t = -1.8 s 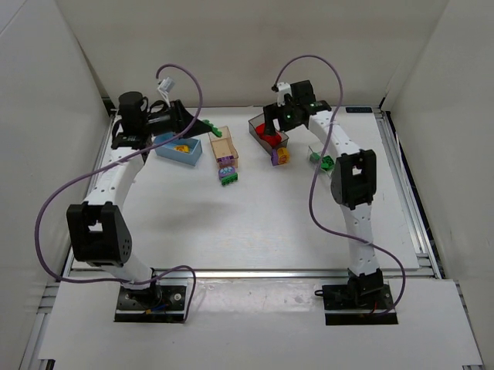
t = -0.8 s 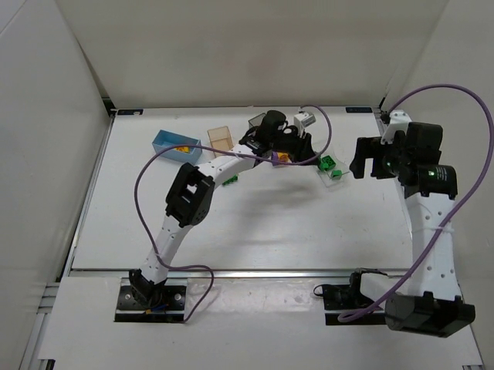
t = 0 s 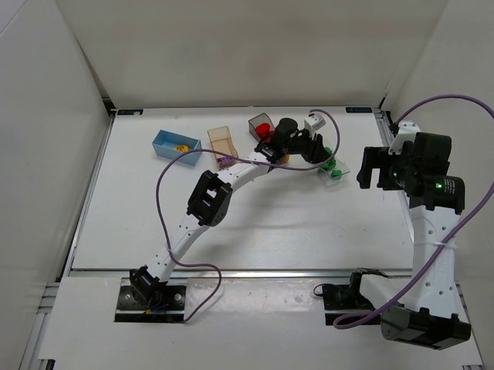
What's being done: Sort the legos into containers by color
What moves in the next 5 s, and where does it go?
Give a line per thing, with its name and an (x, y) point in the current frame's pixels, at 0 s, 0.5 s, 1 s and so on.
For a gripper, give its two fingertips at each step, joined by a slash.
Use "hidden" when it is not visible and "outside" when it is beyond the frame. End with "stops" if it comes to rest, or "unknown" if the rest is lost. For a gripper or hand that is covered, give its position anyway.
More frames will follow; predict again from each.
plain purple lego brick: hidden hidden (275, 157) (275, 157) (275, 157) (275, 157) (275, 158) (276, 160) (273, 158) (261, 147) (252, 138)
rounded yellow-orange lego: (283, 156) (283, 156) (283, 156) (283, 156) (283, 156) hidden hidden (283, 161) (280, 159) (269, 151) (259, 145)
robot's left gripper: (328, 153)/(332, 158) (325, 147)/(335, 156) (254, 86)/(262, 92) (220, 127)/(226, 127) (213, 125)/(220, 126) (210, 125)/(217, 126) (209, 125)/(216, 126) (209, 126)/(216, 126) (228, 151)/(230, 151) (242, 157)/(241, 161) (246, 148)/(244, 154)
robot's right gripper: (359, 176)/(389, 176) (352, 182)/(380, 180) (321, 155)/(333, 145) (290, 159)/(293, 144) (291, 164)/(293, 148) (286, 160)/(287, 144) (278, 164)/(277, 153) (282, 167)/(282, 160) (280, 155)/(280, 150) (263, 141)/(263, 138) (256, 148)/(255, 145)

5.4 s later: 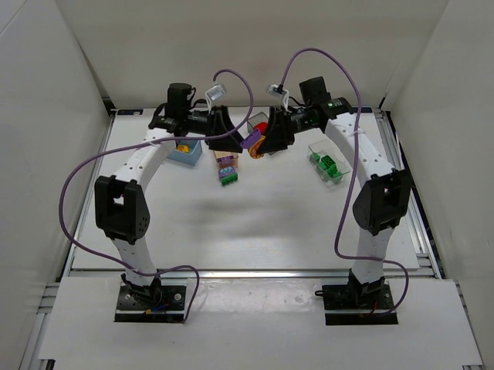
plain purple lego brick: (251, 140) (252, 140) (252, 144) (252, 144) (246, 138) (231, 125) (227, 123) hidden (225, 147) stops
rounded yellow-orange lego: (257, 148) (255, 150) (253, 155) (252, 156) (253, 162) (260, 175) (269, 175) (273, 169) (267, 150) (233, 120) (194, 136)
robot's left gripper: (247, 143)/(243, 149) (246, 141)/(243, 147) (247, 142)/(244, 147) (249, 143)/(247, 148) (250, 145)/(249, 148) (219, 113)/(221, 114) (221, 133)/(228, 134) (211, 138)/(220, 139) (211, 134)/(226, 135) (154, 89)/(173, 87) (153, 118)/(172, 116)
robot's right gripper: (255, 152)/(253, 149) (253, 156)/(251, 152) (252, 160)/(251, 157) (251, 159)/(251, 156) (250, 161)/(250, 157) (262, 186)/(262, 182) (270, 179)/(271, 175) (273, 176)/(275, 171) (271, 160)/(273, 157) (231, 124)/(234, 120) (191, 141)/(196, 136)

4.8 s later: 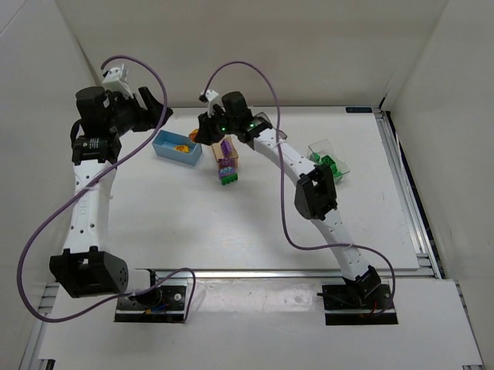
rounded yellow-orange lego: (196, 136) (191, 136) (184, 143) (184, 149) hidden hidden hidden hidden hidden hidden (184, 150)
rounded purple lego with blue flower print: (227, 171) (227, 171) (227, 171) (227, 171) hidden hidden hidden hidden (242, 175) (249, 153) (252, 143)
flat green lego plate: (229, 180) (229, 180) (229, 180) (229, 180) (229, 180) (229, 180) hidden (229, 180) (238, 182) hidden (246, 146)
robot's left gripper: (152, 112)/(171, 109) (152, 120)/(172, 118) (147, 123)/(166, 119) (151, 125)/(169, 123) (190, 166)/(201, 169) (215, 189)/(228, 196) (216, 177)/(233, 187) (221, 173)/(236, 183) (229, 178)/(236, 183) (238, 192)/(239, 193) (214, 148)/(230, 153)
robot's right gripper: (196, 139)/(201, 135) (190, 140)/(195, 136) (181, 146)/(189, 139) (185, 152)/(195, 140) (269, 123)/(278, 109) (295, 159)/(305, 150) (298, 159)/(308, 150) (300, 158)/(311, 150) (303, 157)/(314, 149) (304, 163)/(315, 156) (273, 145)/(284, 134)

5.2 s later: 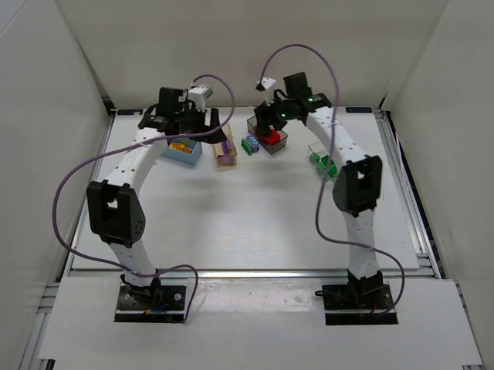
rounded purple lego with blue flower print: (252, 143) (252, 143) (252, 143) (252, 143) (254, 142) (261, 137) (251, 156) (247, 165) (245, 166) (245, 165) (238, 154)
flat green lego plate: (246, 146) (246, 146) (246, 146) (246, 146) (249, 146) (257, 144) (250, 164) (245, 174) (243, 175) (244, 174) (239, 164)
robot's left gripper: (208, 134)/(225, 138) (188, 137)/(205, 137) (186, 138)/(203, 138) (185, 140)/(202, 140) (188, 142)/(204, 141) (203, 143)/(211, 140) (231, 154)/(235, 150) (240, 163)/(243, 160) (242, 170)/(244, 168) (242, 168)/(244, 168) (230, 157)/(233, 159)
robot's right gripper: (255, 134)/(266, 125) (239, 152)/(250, 144) (243, 150)/(257, 142) (241, 150)/(257, 141) (246, 151)/(255, 145) (265, 150)/(271, 141) (251, 172)/(249, 158) (245, 177)/(242, 162) (244, 178)/(240, 163) (249, 191)/(247, 164) (263, 175)/(275, 156)

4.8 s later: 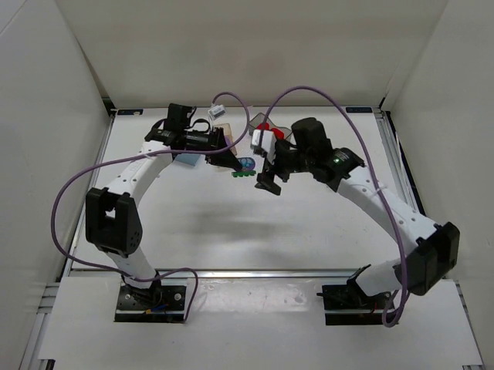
rounded purple lego with blue flower print: (245, 164) (230, 140) (233, 139) (234, 137) (238, 142) (236, 142) (224, 131) (217, 123) (219, 134) (221, 140) (222, 142)
flat green lego plate: (244, 173) (233, 150) (235, 148) (235, 146) (238, 151) (237, 153) (239, 170) (246, 187) (263, 174) (275, 165) (281, 162)
robot's left gripper: (240, 165)/(241, 166) (224, 144)/(227, 146) (231, 143)/(230, 142) (231, 141)/(229, 140) (236, 146)/(234, 145) (235, 145)/(233, 145) (230, 143)/(228, 143) (214, 122)/(214, 122) (219, 120)/(226, 120) (213, 140)/(221, 140) (216, 140)/(230, 140)
robot's right gripper: (255, 184)/(261, 157) (250, 168)/(258, 162) (241, 155)/(243, 152) (244, 155)/(246, 152) (239, 150)/(241, 148) (237, 153)/(237, 152) (233, 158)/(234, 157) (246, 182)/(247, 180) (266, 165)/(268, 164) (275, 161)/(278, 159) (282, 158)/(284, 156)

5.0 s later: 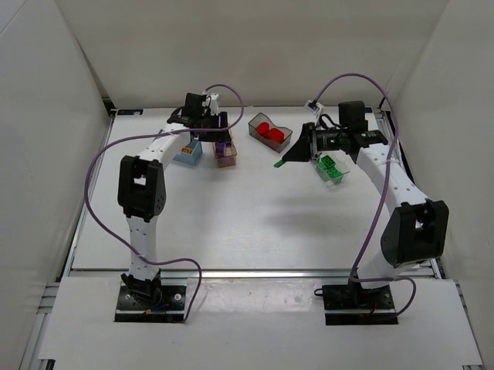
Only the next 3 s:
flat green lego plate: (282, 162) (324, 159) (332, 165) (332, 165) (335, 170) stops
robot's left gripper: (217, 139)/(231, 140) (207, 93)/(225, 96) (190, 117)/(211, 119) (183, 126)/(204, 128) (170, 139)/(191, 137) (140, 155)/(161, 150) (135, 169)/(157, 166)
robot's right gripper: (283, 158)/(285, 156) (318, 152)/(324, 150) (333, 161)/(339, 159) (327, 161)/(338, 159) (325, 143)/(344, 137) (377, 158)/(399, 159) (370, 171)/(388, 169)

